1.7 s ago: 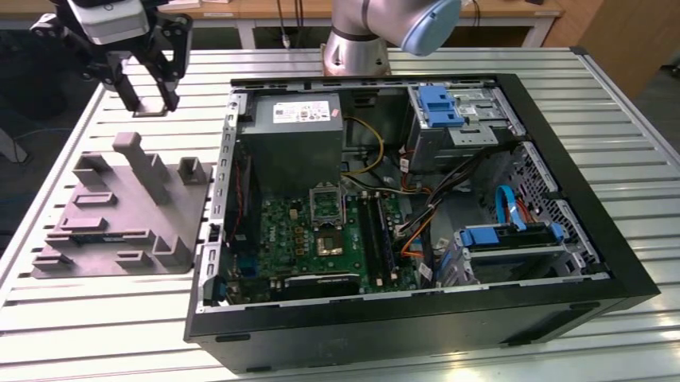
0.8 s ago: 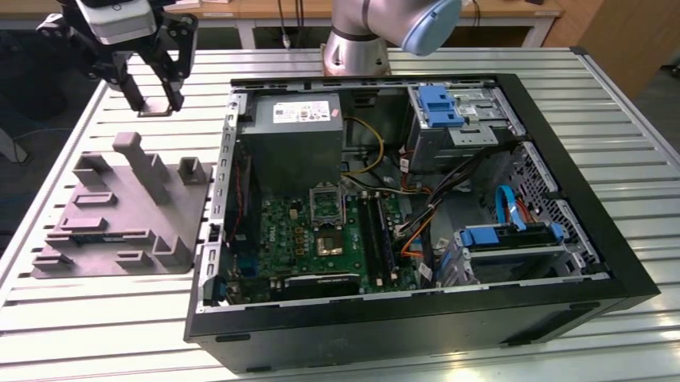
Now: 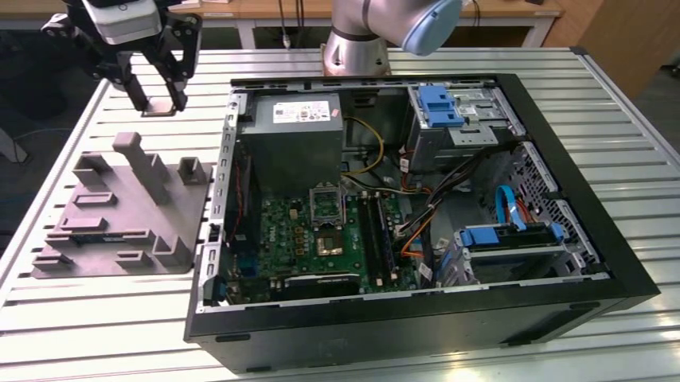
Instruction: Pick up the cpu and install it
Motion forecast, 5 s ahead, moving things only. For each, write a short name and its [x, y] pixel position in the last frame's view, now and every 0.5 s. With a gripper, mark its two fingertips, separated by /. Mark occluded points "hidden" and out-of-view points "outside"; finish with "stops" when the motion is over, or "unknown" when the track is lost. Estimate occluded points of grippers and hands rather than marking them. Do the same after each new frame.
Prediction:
square silver CPU chip: [160, 106] [163, 106] [165, 106] [168, 106] [171, 106] [173, 106] [176, 105] [178, 105] [182, 105] stops
gripper: [182, 114]/[149, 116] [184, 114]/[151, 116] [187, 114]/[154, 116] [189, 114]/[156, 115] [192, 114]/[159, 115] [194, 114]/[161, 115] [197, 113]/[164, 115] [200, 113]/[167, 115] stops

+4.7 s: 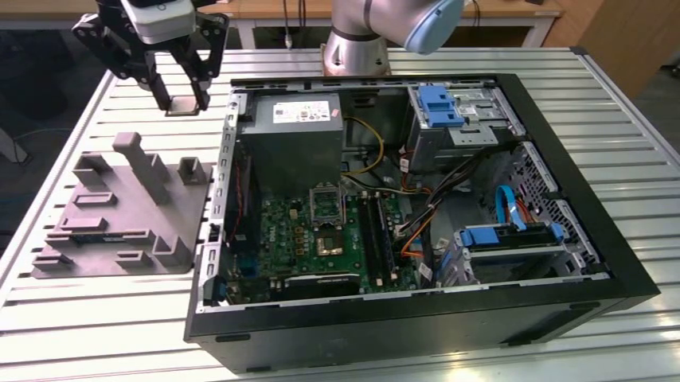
square silver CPU chip: [184, 105] [184, 105] [186, 105] [187, 105] [189, 105] [193, 105] [196, 105] [198, 105] [201, 105] stops
gripper: [205, 113]/[172, 115] [206, 113]/[172, 114] [207, 113]/[174, 114] [208, 113]/[175, 114] [210, 113]/[177, 114] [214, 112]/[181, 114] [217, 112]/[184, 114] [219, 112]/[186, 114] [222, 112]/[189, 114] stops

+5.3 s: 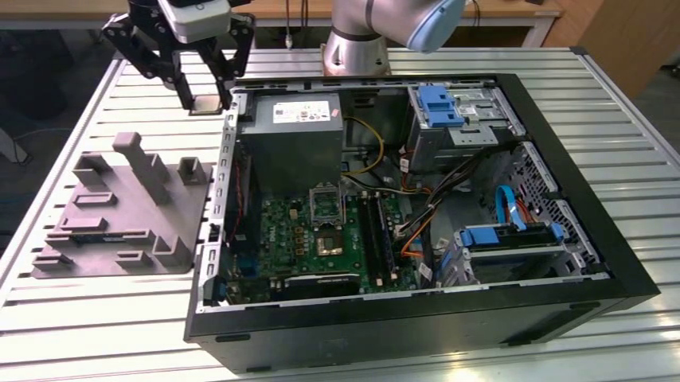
square silver CPU chip: [207, 105] [209, 105] [210, 105] [211, 105] [213, 105] [214, 105] [215, 105] [217, 105] [218, 104] stops
gripper: [228, 112]/[195, 113] [228, 112]/[196, 113] [229, 112]/[196, 113] [231, 111]/[198, 113] [234, 111]/[201, 113] [235, 111]/[202, 113] [236, 111]/[204, 113] [237, 111]/[205, 113] [239, 111]/[207, 113] stops

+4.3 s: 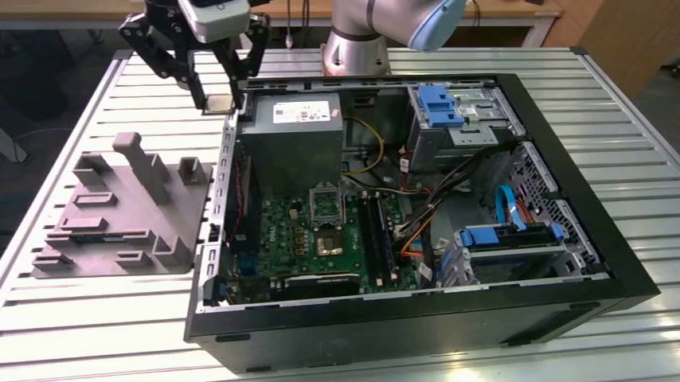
square silver CPU chip: [219, 104] [222, 104] [224, 104] [228, 104] [233, 104] [237, 104] [239, 104] [241, 104] [244, 104] [246, 104] [256, 106]
gripper: [240, 111]/[207, 112] [242, 111]/[209, 112] [245, 111]/[213, 112] [249, 110]/[217, 112] [254, 110]/[221, 112] [257, 110]/[224, 112] [260, 110]/[228, 111] [260, 110]/[228, 111] [260, 110]/[228, 111] [265, 110]/[233, 111] [273, 110]/[241, 111]

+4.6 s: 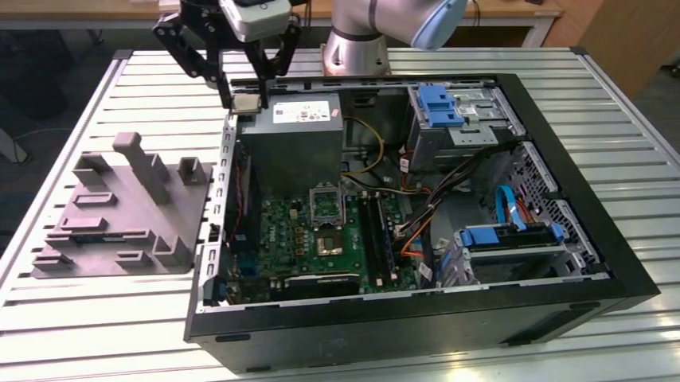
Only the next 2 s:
square silver CPU chip: [246, 104] [259, 106] [271, 108] [283, 110] [295, 112]
gripper: [267, 109]/[235, 111] [274, 111]/[241, 112] [278, 117]/[245, 119] [294, 118]/[262, 120] [314, 118]/[281, 119]

